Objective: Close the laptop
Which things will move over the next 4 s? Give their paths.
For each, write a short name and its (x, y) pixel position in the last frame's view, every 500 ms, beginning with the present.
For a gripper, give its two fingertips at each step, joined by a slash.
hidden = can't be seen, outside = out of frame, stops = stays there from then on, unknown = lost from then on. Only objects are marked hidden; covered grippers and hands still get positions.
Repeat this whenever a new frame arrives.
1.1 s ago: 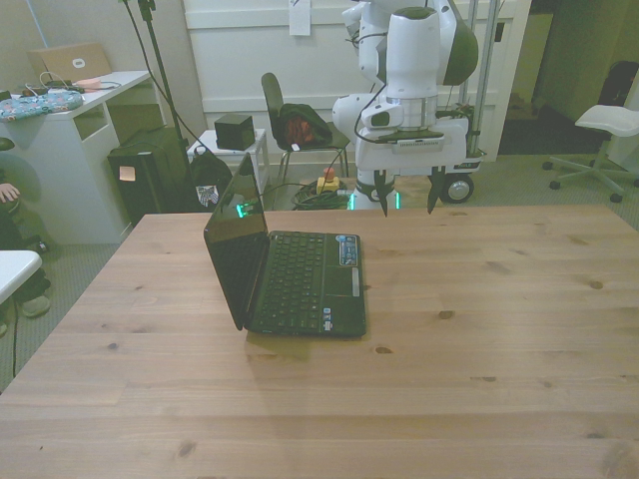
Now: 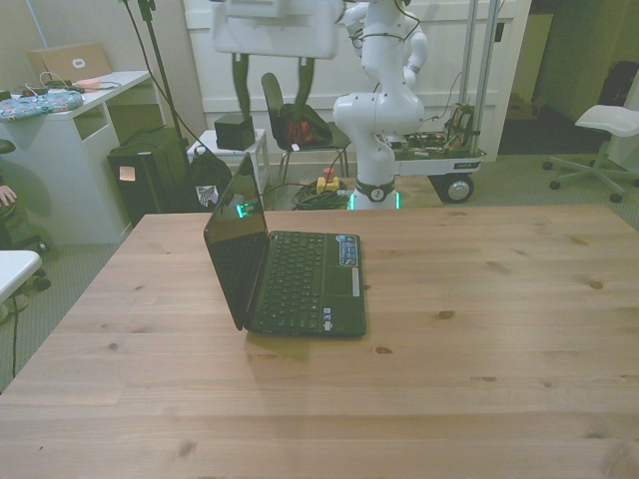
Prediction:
black laptop: (285, 261) (285, 261) (285, 261) (285, 261) (285, 261) (285, 261) (291, 266) (304, 274) (308, 274)
gripper: (251, 116)/(296, 120) (165, 134)/(200, 140) (152, 186)/(185, 192) (157, 199)/(192, 205) (165, 202)/(192, 206) (183, 205)/(192, 206) (226, 215)/(226, 215) (295, 224)/(295, 224) (331, 251)/(331, 251)

